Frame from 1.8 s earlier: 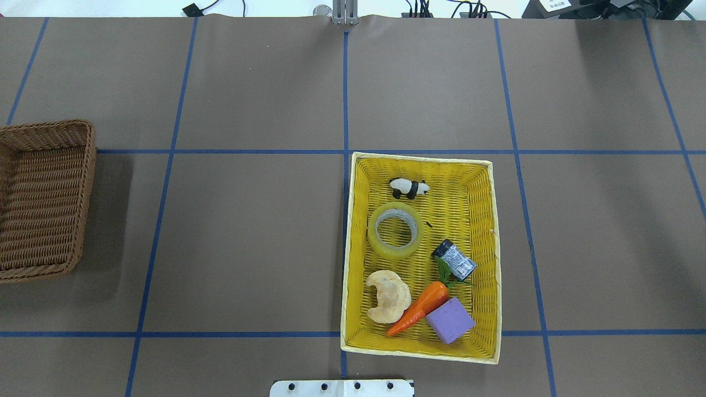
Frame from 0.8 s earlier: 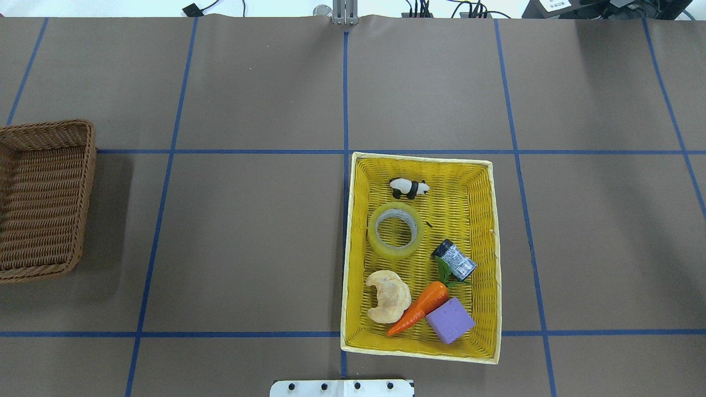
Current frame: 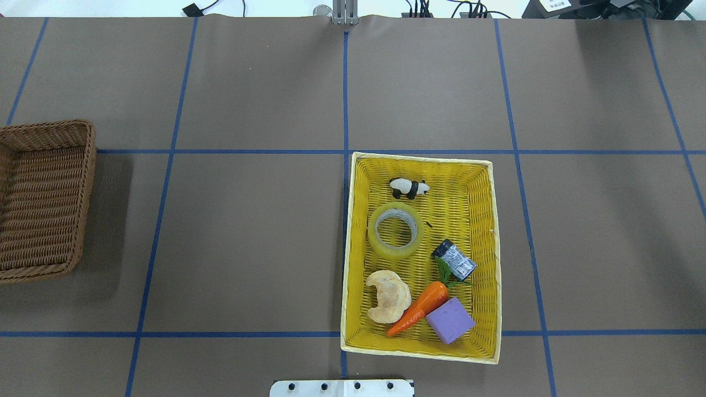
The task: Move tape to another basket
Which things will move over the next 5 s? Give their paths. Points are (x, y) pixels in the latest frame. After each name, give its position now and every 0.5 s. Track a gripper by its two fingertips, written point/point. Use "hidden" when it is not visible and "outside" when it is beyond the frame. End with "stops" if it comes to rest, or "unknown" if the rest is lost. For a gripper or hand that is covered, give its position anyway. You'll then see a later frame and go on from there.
robot's right gripper: outside outside outside outside (675, 167)/(700, 162) (571, 199)/(595, 186) (472, 209)/(502, 193) (431, 222)/(460, 205) (417, 223)/(439, 210) (410, 224)/(433, 211) (407, 230)/(428, 218)

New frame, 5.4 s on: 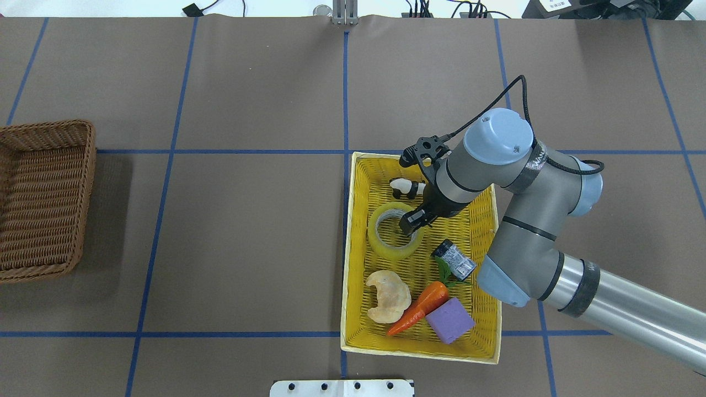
yellow tape roll: (395, 230) (399, 236) (386, 213) (370, 185) (343, 172) (322, 172) (304, 183) (299, 173) (294, 186) (287, 195) (283, 197)
robot's left gripper: outside outside outside outside/(24, 118) (67, 116)/(103, 98) (119, 122)/(150, 106) (155, 123)/(180, 101) (220, 151)/(223, 108) (252, 166)/(246, 111) (258, 166)/(248, 107) (263, 177)/(252, 118)
robot's right gripper: (405, 236)/(425, 224) (411, 234)/(418, 230) (410, 208)/(418, 205) (385, 185)/(394, 184) (358, 173)/(366, 175) (331, 183)/(339, 187) (316, 194)/(324, 199) (313, 183)/(318, 189) (304, 195)/(307, 202) (294, 209)/(297, 216) (292, 203)/(295, 210)

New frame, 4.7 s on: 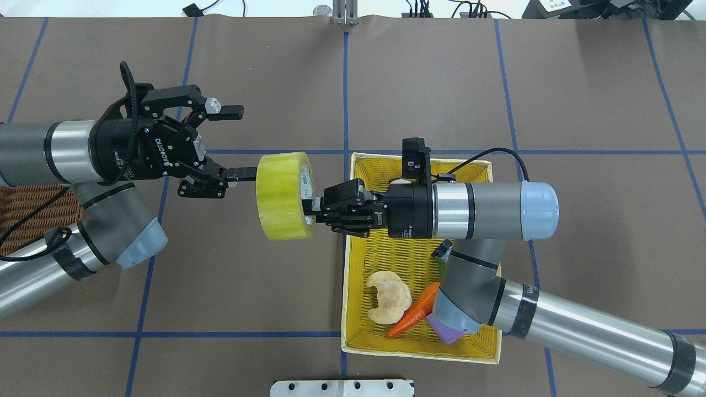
yellow tape roll: (286, 196) (281, 198) (276, 199) (270, 201) (266, 197) (261, 196) (198, 154) (130, 128) (63, 104) (30, 128) (0, 152)
robot's left gripper: (258, 169)/(246, 110) (265, 181)/(254, 121) (269, 186)/(259, 129) (279, 187)/(269, 138) (281, 171)/(278, 156) (271, 169)/(267, 155) (213, 129)/(207, 115) (156, 116)/(152, 107) (78, 90)/(78, 83) (28, 123)/(32, 117) outside/(5, 138)
robot's right gripper: (294, 206)/(297, 213) (290, 203)/(293, 210) (284, 208)/(288, 215) (278, 211)/(281, 218) (279, 202)/(288, 225) (308, 204)/(316, 233) (345, 193)/(354, 212) (407, 156)/(424, 162) (502, 129)/(520, 131) (563, 115)/(583, 115) (598, 107)/(624, 105)

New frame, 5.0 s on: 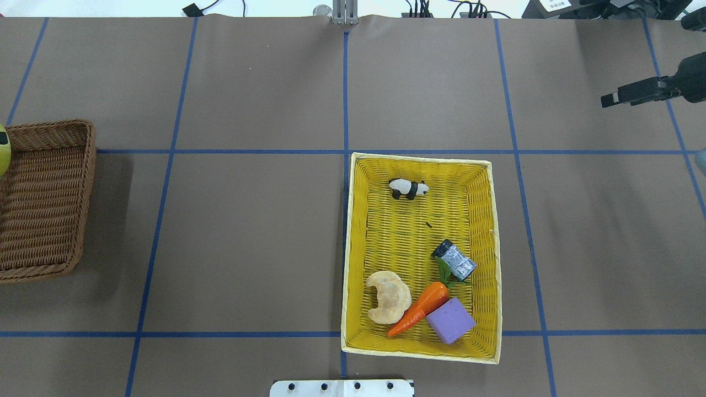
yellow tape roll: (0, 151) (6, 167) (12, 183) (18, 196) (24, 199) (31, 201) stops
robot's left gripper: outside/(6, 138) outside/(5, 150) (13, 177)/(24, 175) (34, 193)/(45, 191) (46, 198)/(57, 196) (52, 203)/(63, 202) (44, 208)/(68, 205) (40, 204)/(67, 202) (10, 182)/(39, 178) outside outside
robot's right gripper: (597, 106)/(622, 105) (638, 119)/(667, 108) (671, 138)/(699, 120) (673, 145)/(700, 127) (673, 144)/(702, 126) (673, 144)/(702, 126) (674, 144)/(702, 126) (674, 143)/(703, 125) (672, 141)/(702, 122) (681, 120)/outside outside

